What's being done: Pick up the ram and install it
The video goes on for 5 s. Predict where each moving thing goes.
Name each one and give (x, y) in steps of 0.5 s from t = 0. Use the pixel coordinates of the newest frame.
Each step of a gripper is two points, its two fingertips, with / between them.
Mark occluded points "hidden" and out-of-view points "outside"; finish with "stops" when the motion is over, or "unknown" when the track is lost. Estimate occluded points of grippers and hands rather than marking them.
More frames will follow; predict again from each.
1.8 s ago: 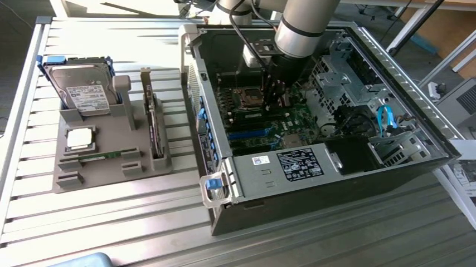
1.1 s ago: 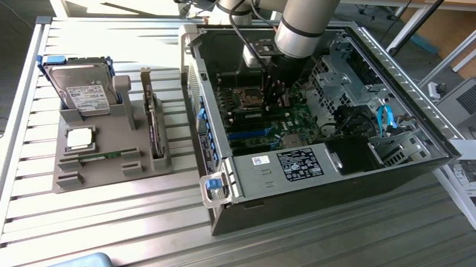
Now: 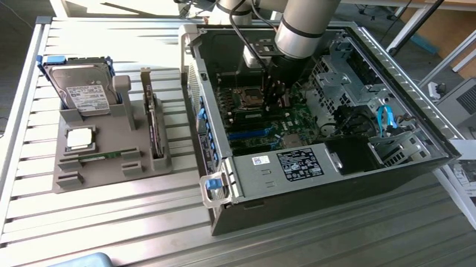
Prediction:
black robot gripper: (266, 111)/(265, 108) (266, 111)/(265, 108) (266, 111)/(265, 108) (266, 111)/(266, 108) (269, 107)/(268, 104) (271, 104)/(270, 101) (273, 100)/(272, 98) (275, 97)/(274, 94) (279, 97)/(278, 94) (282, 97)/(282, 94) (286, 97)/(285, 94)

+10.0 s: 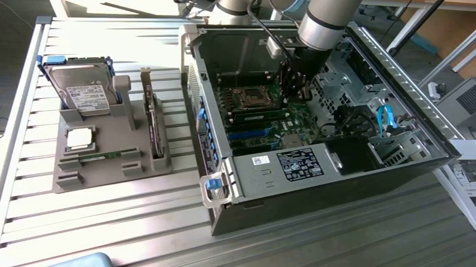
black robot gripper: (284, 105)/(283, 102) (285, 104)/(284, 101) (285, 104)/(284, 101) (286, 105)/(285, 102) (286, 106)/(285, 103) (286, 107)/(285, 104) (286, 108)/(285, 105) (283, 107)/(282, 104) (280, 105)/(279, 102) (277, 103)/(276, 100) (272, 103)/(271, 100)

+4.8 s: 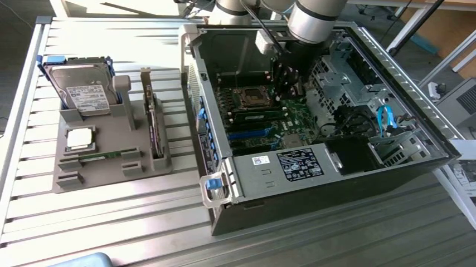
black robot gripper: (275, 102)/(274, 99) (267, 104)/(266, 101) (259, 105)/(258, 102) (255, 109)/(254, 106) (253, 111)/(253, 108) (253, 112)/(252, 109) (253, 111)/(252, 108) (255, 109)/(254, 106) (258, 105)/(257, 102) (261, 101)/(260, 98) (266, 100)/(266, 98)

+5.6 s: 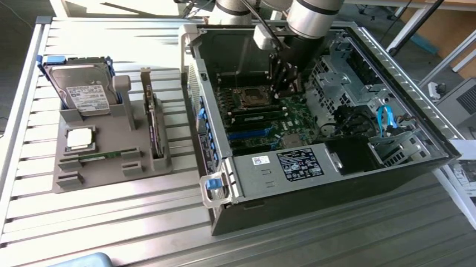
black robot gripper: (274, 100)/(274, 97) (280, 100)/(280, 97) (285, 99)/(285, 96) (290, 99)/(289, 96) stops

